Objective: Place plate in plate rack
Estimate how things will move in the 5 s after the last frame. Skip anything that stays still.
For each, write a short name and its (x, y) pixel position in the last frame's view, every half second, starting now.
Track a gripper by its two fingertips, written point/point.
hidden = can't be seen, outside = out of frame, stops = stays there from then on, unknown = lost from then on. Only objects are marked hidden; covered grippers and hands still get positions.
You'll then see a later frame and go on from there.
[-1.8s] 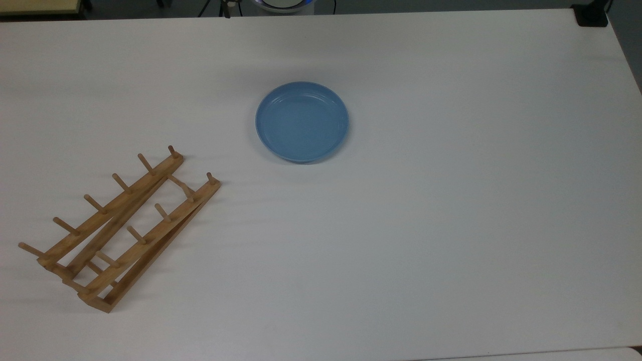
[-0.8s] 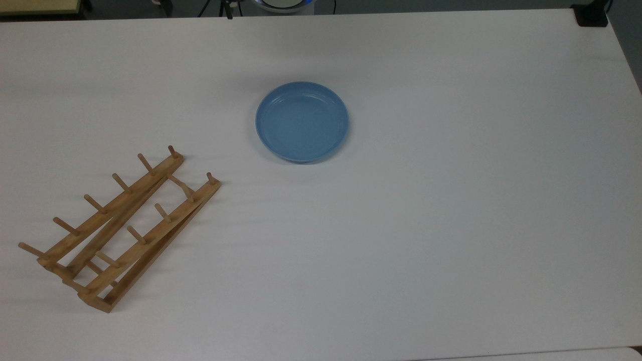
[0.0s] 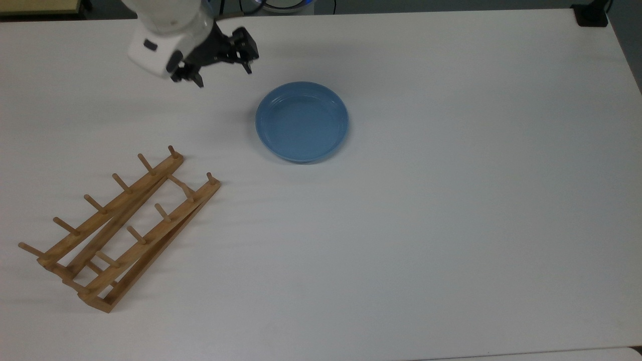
blue plate: (302, 122) (302, 122) (302, 122) (302, 122) (303, 121) (305, 120) (307, 120) (309, 117) (300, 116) (259, 124) (193, 140)
gripper: (202, 83)/(247, 71) (227, 115)/(262, 103) (241, 131)/(270, 121) (249, 141)/(274, 132) (258, 144)/(278, 137) (262, 142)/(273, 137) (266, 139)/(271, 137) (267, 130)/(270, 129) (262, 121)/(264, 120) (207, 122)/(210, 121) (128, 126)/(131, 126)

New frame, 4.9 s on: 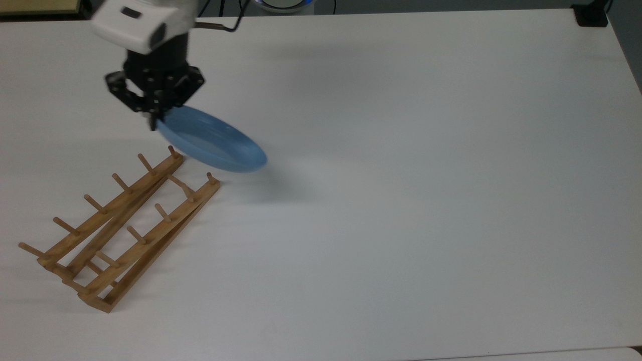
blue plate: (212, 138) (151, 145) (128, 154) (127, 167) (136, 172) (143, 177) (148, 179) (148, 179) (141, 176) (135, 171) (134, 167)
wooden plate rack: (125, 230) (125, 230) (125, 230) (125, 230) (126, 229) (126, 227) (125, 226) (125, 226) (121, 224) (116, 221) (116, 221)
gripper: (150, 127)/(153, 126) (82, 124)/(86, 124) (60, 129)/(65, 129) (64, 143)/(68, 144) (75, 150)/(79, 150) (87, 157)/(91, 157) (79, 158)/(106, 158) (69, 154)/(110, 156) (57, 148)/(99, 152) (44, 142)/(86, 147) (51, 141)/(91, 145)

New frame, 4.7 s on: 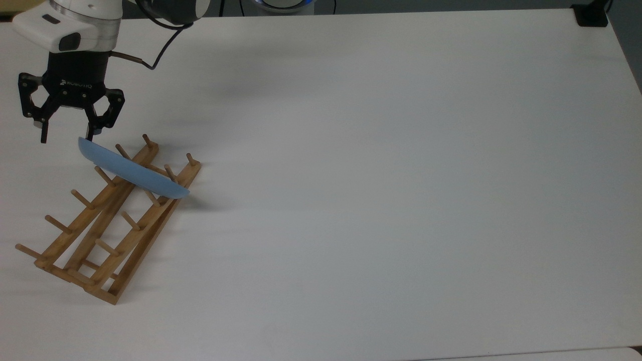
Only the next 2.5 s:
gripper: (44, 141)/(86, 145) (54, 142)/(93, 147) (86, 140)/(125, 146) (103, 119)/(143, 125) (103, 116)/(143, 122) (162, 64)/(216, 70)

